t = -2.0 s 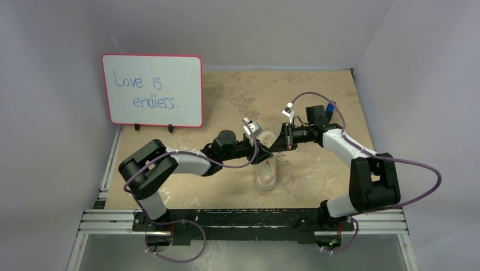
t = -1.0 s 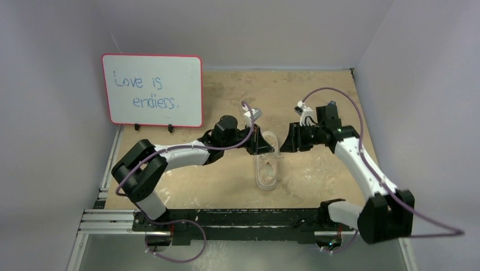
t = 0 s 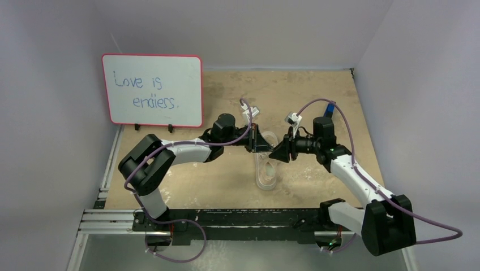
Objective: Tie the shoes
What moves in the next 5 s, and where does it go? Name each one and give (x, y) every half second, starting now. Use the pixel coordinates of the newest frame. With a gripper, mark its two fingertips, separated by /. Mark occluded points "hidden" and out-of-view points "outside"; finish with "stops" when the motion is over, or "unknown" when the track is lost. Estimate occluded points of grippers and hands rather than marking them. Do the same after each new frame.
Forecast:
robot's left gripper: (273, 149)/(274, 149) (270, 147)/(272, 148) (258, 145)/(263, 146) (261, 153)/(263, 153) (258, 153)/(259, 153) (249, 156)/(249, 156) (237, 151)/(238, 151) (230, 160)/(230, 161) (227, 164)/(227, 164) (239, 148)/(240, 148) (227, 149)/(235, 159)
robot's right gripper: (269, 155)/(272, 150) (270, 154)/(270, 154) (271, 157)/(271, 157) (271, 158)/(271, 158) (273, 154)/(273, 154) (290, 171)/(290, 171) (298, 163)/(298, 163) (307, 162)/(307, 162) (316, 162)/(316, 162) (314, 154)/(314, 154) (312, 152)/(312, 152)

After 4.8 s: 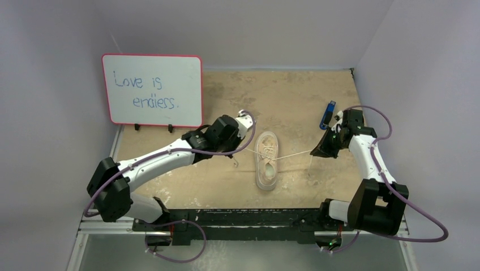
robot's left gripper: (235, 146)/(236, 147) (235, 151)/(243, 163) (249, 151)/(254, 161) (255, 152)/(255, 153) (261, 145)/(261, 146) (264, 150)/(264, 150) (264, 152)/(264, 153) (264, 154)/(265, 155) (267, 151)/(267, 151) stops
robot's right gripper: (312, 153)/(312, 153) (311, 152)/(311, 152) (310, 152)/(310, 152) (309, 151)/(309, 151) (291, 130)/(291, 130) (260, 118)/(260, 118) (244, 147)/(246, 149) (250, 134)/(261, 140) (267, 146)/(277, 149) (270, 168)/(271, 153) (255, 182)/(250, 170)

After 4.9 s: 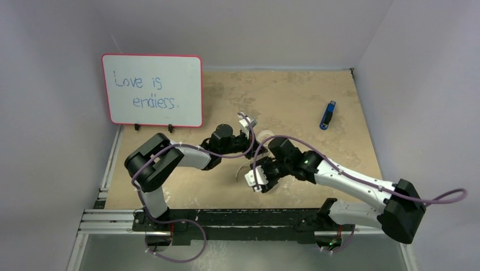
robot's right gripper: (257, 182)/(251, 170) (256, 169)/(251, 161) (251, 171)/(251, 171) (257, 183)/(257, 183) (279, 173)/(279, 173) (297, 172)/(299, 173) (277, 152)/(291, 140) (279, 168)/(282, 156) (277, 162)/(278, 157) (276, 161)/(276, 161) (275, 150)/(275, 150)

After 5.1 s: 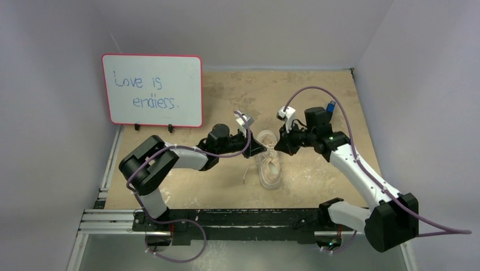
robot's left gripper: (266, 148)/(266, 148) (267, 151)/(267, 152) (262, 162)/(263, 163) (259, 173)/(260, 174) (249, 147)/(259, 157) (266, 150)/(272, 155) (266, 153)/(270, 157) (266, 156)/(268, 160) (266, 158)/(267, 159) (267, 156)/(267, 157) (268, 155)/(268, 155)
robot's right gripper: (275, 148)/(275, 148) (275, 161)/(275, 161) (280, 162)/(280, 162) (276, 160)/(276, 160) (275, 163)/(275, 163) (275, 161)/(275, 161) (272, 160)/(272, 160) (272, 160)/(272, 160) (272, 155)/(277, 154) (272, 153)/(272, 151) (270, 154)/(270, 154)

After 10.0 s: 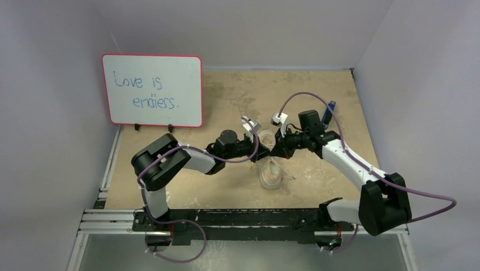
robot's left gripper: (272, 152)/(273, 152) (274, 152)/(274, 153) (276, 154)/(276, 154) (276, 156)/(276, 156) (275, 156)/(275, 157) (275, 157)/(275, 157) (275, 158)/(275, 158) (275, 157)/(275, 157) (275, 156)/(275, 156) (269, 153)/(272, 157) (261, 157)/(267, 164)
robot's right gripper: (269, 154)/(269, 154) (268, 154)/(268, 154) (268, 153)/(273, 148) (286, 146)/(289, 146) (279, 158)/(281, 159) (277, 153)/(278, 154) (276, 154)/(277, 155) (275, 156)/(276, 157) stops

